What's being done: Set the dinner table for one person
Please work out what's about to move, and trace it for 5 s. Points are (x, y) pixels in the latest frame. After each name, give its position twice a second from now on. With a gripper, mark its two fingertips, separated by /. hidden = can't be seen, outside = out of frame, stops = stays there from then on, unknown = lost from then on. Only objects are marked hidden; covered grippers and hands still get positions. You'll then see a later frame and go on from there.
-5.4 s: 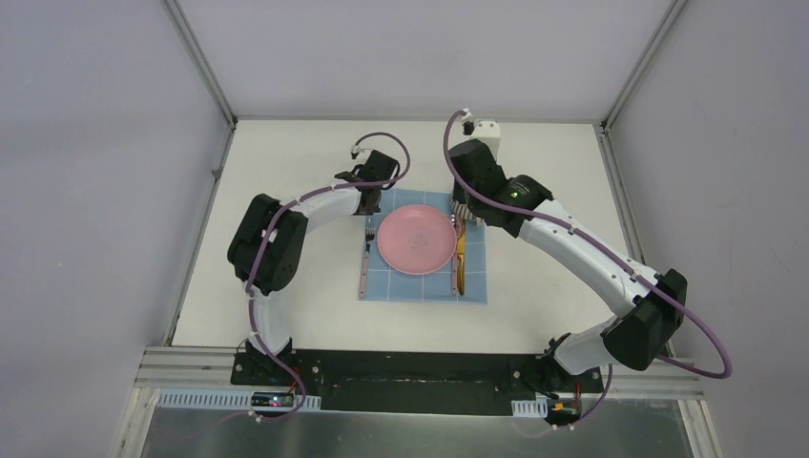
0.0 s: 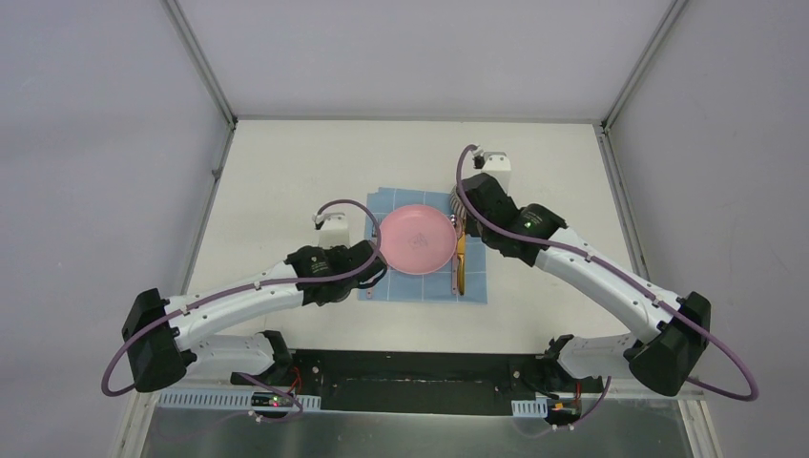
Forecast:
robot's left gripper: (340, 277)/(342, 277) (359, 300)/(361, 300) (365, 302)/(367, 302) (367, 304)/(369, 304) (368, 303)/(370, 303) (371, 301)/(373, 301) (372, 300)/(375, 300) (371, 299)/(373, 299) (371, 298)/(373, 298) (369, 294)/(371, 294) (376, 289)/(378, 289)

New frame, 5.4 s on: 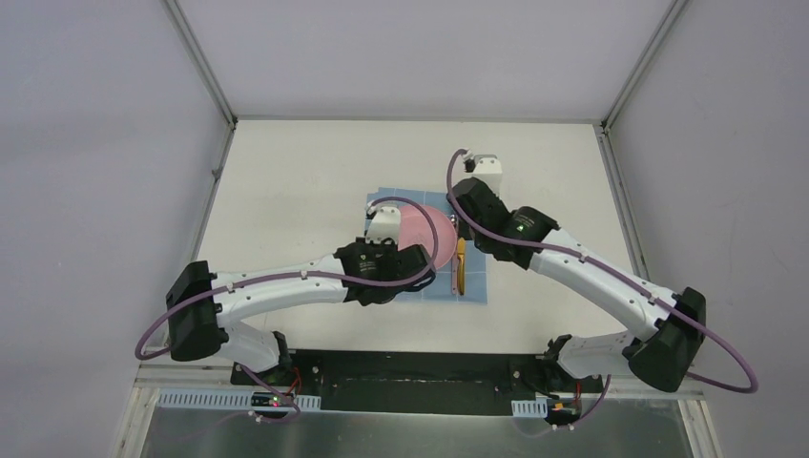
robot's left gripper: (374, 258)/(377, 258) (341, 262)/(343, 261) (357, 269)/(359, 269) (365, 275)/(368, 275) (367, 276)/(369, 276) (370, 275)/(372, 275) (372, 274)/(374, 274) (368, 277)/(370, 277) (367, 280)/(369, 280) (358, 227)/(360, 227) (337, 170)/(342, 169)
robot's right gripper: (468, 218)/(468, 218) (480, 210)/(480, 210) (479, 211)/(479, 211) (479, 211)/(479, 211) (478, 211)/(478, 211) (478, 211)/(478, 211) (478, 211)/(478, 211) (477, 212)/(477, 212) (477, 212)/(477, 212) (477, 208)/(480, 208) (483, 188)/(518, 189)

